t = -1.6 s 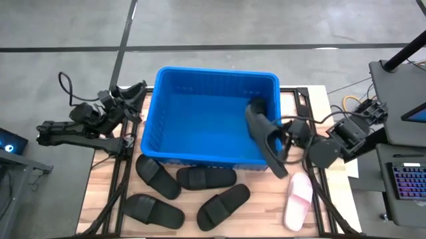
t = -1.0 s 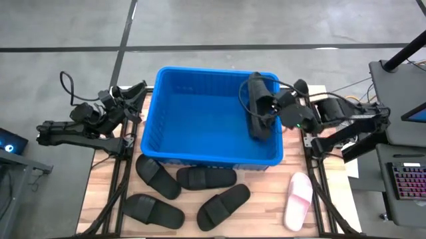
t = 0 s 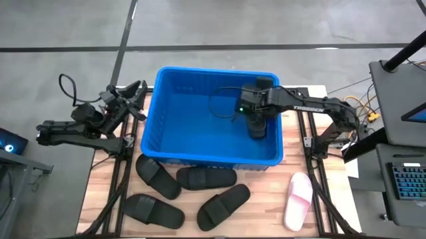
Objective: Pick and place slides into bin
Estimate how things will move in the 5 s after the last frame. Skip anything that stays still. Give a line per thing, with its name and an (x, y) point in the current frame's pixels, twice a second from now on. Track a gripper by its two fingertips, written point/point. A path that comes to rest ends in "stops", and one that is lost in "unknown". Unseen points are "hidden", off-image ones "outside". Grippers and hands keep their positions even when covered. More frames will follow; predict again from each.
black slide sandal: (257, 111) (258, 112) (259, 114) (260, 116) stops
left gripper: (140, 81)/(146, 83) (137, 80)/(143, 83) (134, 79)/(140, 83) stops
right gripper: (256, 108)/(256, 113) (257, 109)/(257, 114) (258, 110)/(258, 114) (260, 111)/(260, 115) (260, 110)/(260, 117) (260, 107)/(261, 119) (260, 105)/(261, 118) (257, 98)/(258, 113) (250, 101)/(254, 116) (243, 105)/(249, 121) (244, 120)/(251, 136)

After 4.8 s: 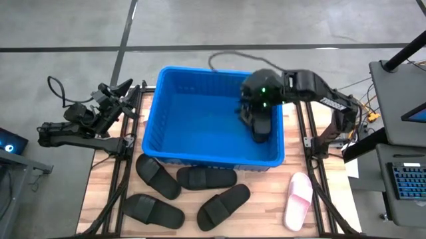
pink slide sandal: (298, 201) (298, 201) (298, 201) (298, 201) (298, 201) (298, 201) (298, 201) (297, 200) (297, 199) (294, 203) (284, 202)
left gripper: (132, 79)/(139, 85) (133, 79)/(140, 85) (133, 79)/(140, 85) (135, 79)/(142, 84) (140, 81)/(147, 85) (146, 83)/(151, 90) stops
right gripper: (238, 108)/(246, 124) (252, 138)/(260, 154) (266, 168)/(274, 183) (280, 193)/(285, 208) (292, 196)/(286, 215) (294, 192)/(288, 210) (296, 191)/(291, 205) (297, 192)/(293, 201) (297, 193)/(295, 198) (294, 195)/(293, 200) (284, 193)/(287, 197)

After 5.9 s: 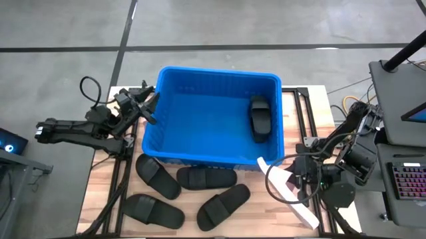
pink slide sandal: (287, 192) (286, 191) (284, 189) (284, 189) (274, 177) (255, 141) (240, 118) (234, 109) (234, 112) (237, 112) (237, 112)
left gripper: (153, 86)/(160, 93) (158, 89)/(164, 96) (158, 89)/(164, 96) (158, 89)/(164, 96) (158, 89)/(164, 96) (157, 89)/(164, 95) (149, 85)/(156, 92) (122, 76)/(129, 82) stops
right gripper: (285, 180)/(288, 184) (284, 179)/(287, 183) (283, 177)/(286, 181) (284, 177)/(286, 181) (276, 165)/(278, 169) (258, 134)/(259, 138) (242, 114)/(243, 118) (234, 107)/(235, 112) stops

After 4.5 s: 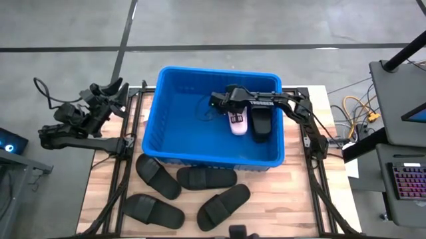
left gripper: (122, 78)/(128, 83) (122, 78)/(128, 83) (122, 78)/(128, 83) (122, 78)/(128, 83) (122, 78)/(128, 83) (123, 78)/(130, 84) (126, 81)/(132, 87) (129, 85)/(135, 90) (130, 88)/(136, 94) (132, 92)/(138, 98) (130, 92)/(136, 99)
right gripper: (236, 108)/(236, 113) (236, 108)/(236, 112) (236, 107)/(237, 112) (236, 106)/(237, 113) (236, 104)/(237, 115) (237, 101)/(236, 116) (225, 91)/(224, 107) (218, 79)/(218, 92) (238, 83)/(237, 94) (258, 87)/(256, 97) (262, 88)/(260, 97)

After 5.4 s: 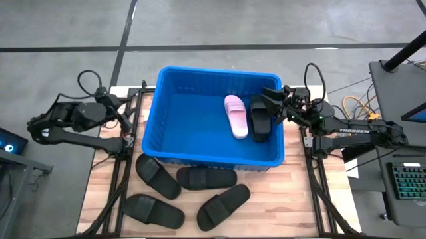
left gripper: (130, 99)/(136, 108) (120, 102)/(125, 109) (122, 102)/(126, 108) (124, 101)/(128, 107) (127, 97)/(131, 102) (139, 76)/(146, 81) (158, 58)/(167, 65) (153, 64)/(157, 73) (150, 76)/(149, 85) (145, 95)/(140, 104) (136, 113)/(130, 119)

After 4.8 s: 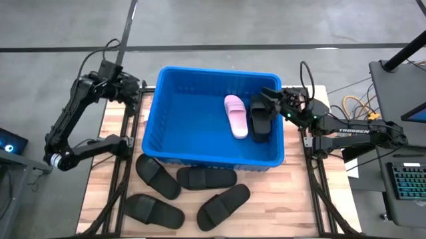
pink slide sandal: hidden hidden hidden hidden hidden hidden hidden (143, 122) (136, 114) (139, 97) (145, 78)
left gripper: (136, 106)/(131, 114) (139, 118)/(132, 125) (142, 127)/(134, 134) (145, 126)/(137, 133) (148, 125)/(141, 132) (149, 125)/(144, 130) (146, 125)/(143, 128) (142, 122)/(139, 126) (135, 113)/(131, 117) (136, 95)/(133, 99) (140, 75)/(137, 80)

